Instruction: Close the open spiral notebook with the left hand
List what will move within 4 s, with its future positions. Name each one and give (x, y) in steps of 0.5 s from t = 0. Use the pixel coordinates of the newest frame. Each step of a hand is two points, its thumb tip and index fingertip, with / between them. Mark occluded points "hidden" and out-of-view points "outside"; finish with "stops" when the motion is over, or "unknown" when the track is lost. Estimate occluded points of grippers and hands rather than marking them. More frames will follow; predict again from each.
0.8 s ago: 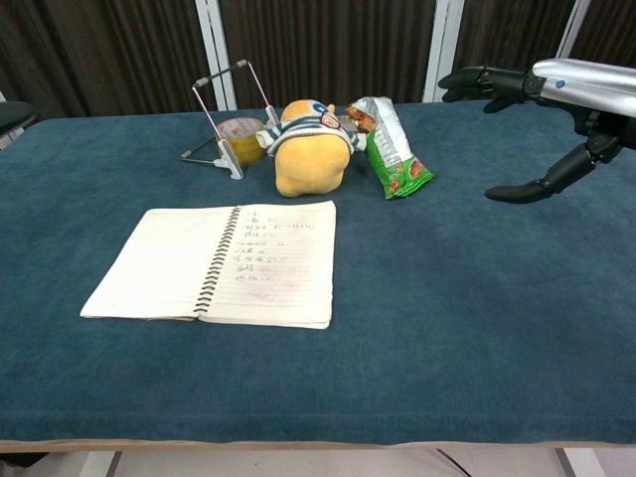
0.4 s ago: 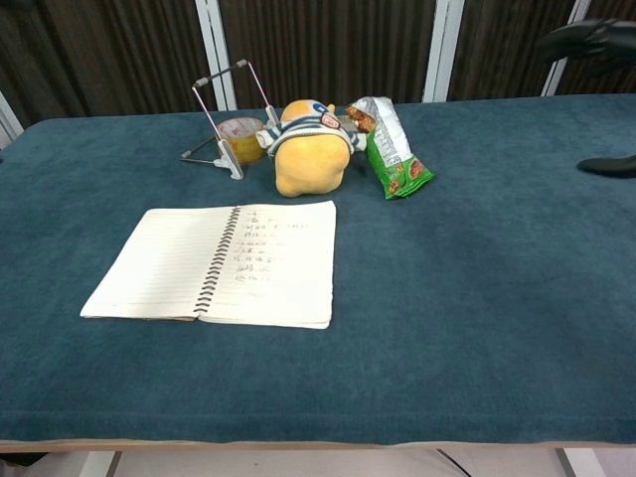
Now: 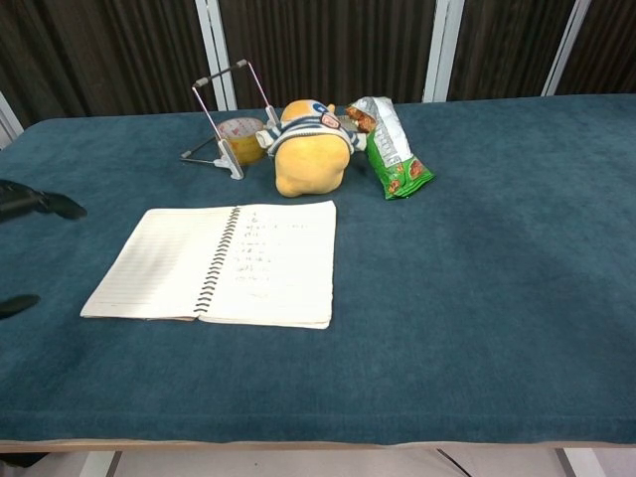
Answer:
spiral notebook: (219, 264) (219, 264) (220, 264) (225, 262) (230, 259) (237, 253) (245, 255) (269, 261) (276, 269)
left robot hand: (39, 298)/(85, 214) (93, 315)/(136, 245) (118, 317)/(154, 252) (137, 313)/(163, 255) (147, 292)/(170, 250) (152, 254)/(166, 241) (167, 243)/(183, 239) (222, 258)/(282, 213) (225, 234)/(256, 155)

